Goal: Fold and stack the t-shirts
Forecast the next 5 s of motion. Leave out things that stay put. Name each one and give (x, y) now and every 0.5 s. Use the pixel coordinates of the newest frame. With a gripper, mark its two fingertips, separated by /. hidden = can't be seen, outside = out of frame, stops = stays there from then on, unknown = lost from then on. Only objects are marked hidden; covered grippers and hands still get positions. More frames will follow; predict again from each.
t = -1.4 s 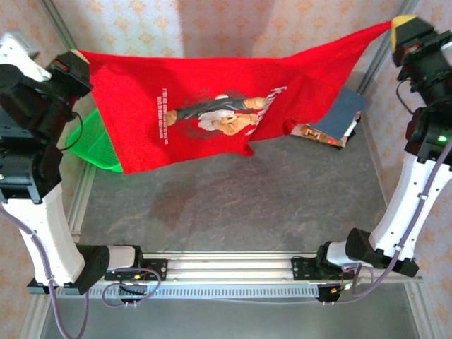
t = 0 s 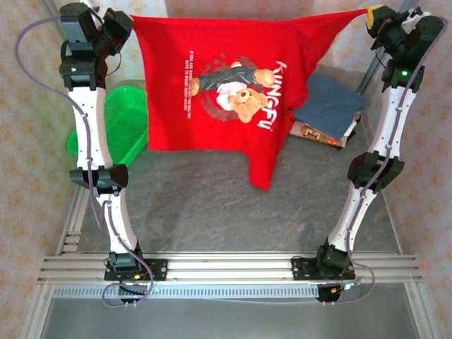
red t-shirt: (227, 86) (225, 110) (223, 135) (221, 159) (220, 169) (219, 174) stops
robot's left gripper: (125, 17)/(125, 17) (108, 4)/(108, 4) (128, 123)/(128, 123) (128, 194)/(128, 194) (129, 221)/(129, 221) (131, 229)/(131, 229) (126, 238)/(133, 223) (122, 226)/(131, 208) (125, 231)/(135, 216) (129, 228)/(139, 213) (135, 234)/(143, 221)
robot's right gripper: (370, 8)/(370, 8) outside (339, 117)/(339, 117) (323, 194)/(323, 194) (323, 203)/(323, 203) (319, 213)/(319, 213) (316, 210)/(319, 222) (318, 198)/(325, 216) (314, 206)/(323, 223) (308, 210)/(315, 222) (306, 214)/(314, 225)

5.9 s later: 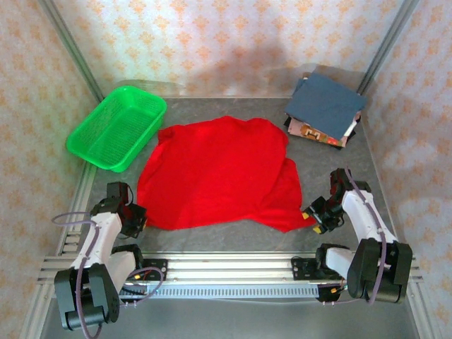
red t-shirt: (219, 176) (219, 176) (220, 171) (221, 167) (221, 162) stops
robot's left gripper: (143, 223)/(143, 223) (144, 222)/(144, 222) (136, 205)/(136, 205) (135, 207)/(135, 207) (135, 189)/(135, 189) (136, 183)/(136, 183) (136, 179)/(145, 171) (134, 178)/(147, 165) (138, 206)/(149, 191) (143, 206)/(151, 194) (143, 203)/(144, 203)
robot's right gripper: (306, 218)/(314, 228) (311, 217)/(312, 218) (322, 194)/(322, 194) (319, 187)/(319, 187) (301, 159)/(301, 159) (299, 149)/(299, 149) (295, 143)/(295, 143) (284, 133)/(288, 136) (292, 146)/(303, 156) (287, 177)/(295, 185) (298, 178)/(298, 178)

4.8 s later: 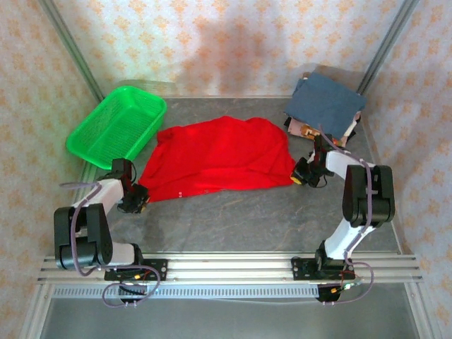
red t-shirt: (219, 157) (221, 163) (223, 171) stops
robot's left gripper: (143, 206)/(146, 202) (141, 201)/(142, 201) (139, 214)/(143, 210) (135, 200)/(149, 185) (147, 196)/(161, 183) (147, 196)/(162, 183) (147, 195)/(161, 183) (147, 195)/(161, 183) (146, 200)/(161, 188) (150, 202)/(159, 195) (151, 205)/(157, 200)
robot's right gripper: (293, 178)/(294, 179) (304, 179)/(304, 179) (306, 201)/(309, 203) (290, 182)/(300, 189) (272, 194)/(279, 201) (272, 195)/(274, 197) (269, 176)/(269, 177) (259, 167)/(259, 167) (251, 166)/(260, 173) (278, 173)/(286, 180) (282, 191)/(287, 195)

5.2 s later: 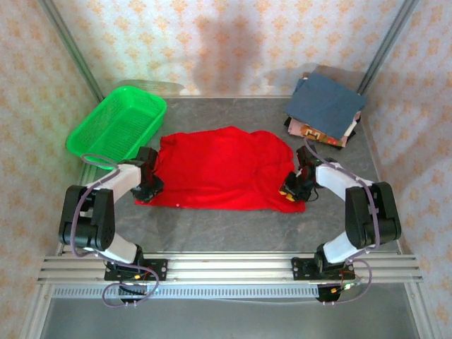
red t-shirt: (223, 171) (223, 171) (223, 171) (223, 171) (223, 173) (224, 175) (224, 179) (220, 188) stops
robot's left gripper: (150, 198)/(156, 193) (149, 191)/(156, 186) (150, 172)/(158, 165) (143, 174)/(154, 163) (144, 184)/(156, 172) (157, 191)/(162, 186) (154, 199)/(159, 194) (148, 213)/(159, 202) (156, 156)/(170, 149) (158, 159)/(169, 156) (162, 159)/(165, 158)
robot's right gripper: (283, 193)/(287, 196) (285, 196)/(289, 199) (285, 196)/(289, 199) (290, 187)/(297, 192) (287, 179)/(299, 188) (284, 190)/(287, 192) (292, 200)/(295, 202) (296, 203)/(301, 206) (273, 151)/(290, 159) (273, 145)/(289, 154) (271, 147)/(285, 155)

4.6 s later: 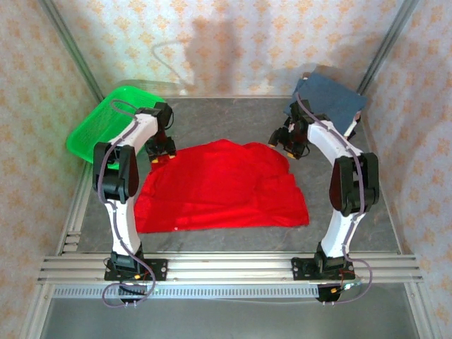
red t-shirt: (220, 188) (220, 188) (219, 187) (224, 188) (230, 187) (234, 184) stops
robot's left gripper: (157, 160)/(169, 157) (162, 158)/(163, 158) (149, 144)/(149, 144) (145, 153)/(145, 153) (145, 149)/(145, 149) (152, 131)/(152, 131) (153, 143)/(154, 143) stops
robot's right gripper: (273, 146)/(288, 154) (271, 147)/(285, 156) (267, 159)/(281, 166) (274, 164)/(288, 170) (291, 166)/(305, 171) (296, 166)/(311, 170) (293, 140)/(309, 147) (281, 136)/(295, 142) (273, 139)/(285, 142) (275, 148)/(279, 148) (281, 139)/(281, 139)

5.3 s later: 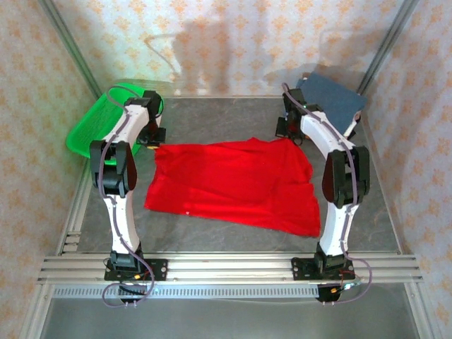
red t-shirt: (234, 185) (234, 189) (234, 193) stops
robot's left gripper: (154, 147)/(154, 147) (156, 157)/(156, 157) (158, 170)/(158, 170) (158, 170)/(158, 170) (159, 169)/(159, 169) (159, 169)/(159, 169) (159, 169)/(159, 169) (159, 169)/(159, 169) (159, 172)/(159, 172) stops
robot's right gripper: (286, 135)/(286, 135) (286, 163)/(286, 163) (279, 186)/(289, 190) (275, 143)/(286, 150) (265, 163)/(272, 167) (268, 167)/(268, 167) (270, 155)/(270, 156) (278, 158)/(278, 158) (272, 181)/(277, 184) (293, 161)/(300, 166) (284, 163)/(290, 169)

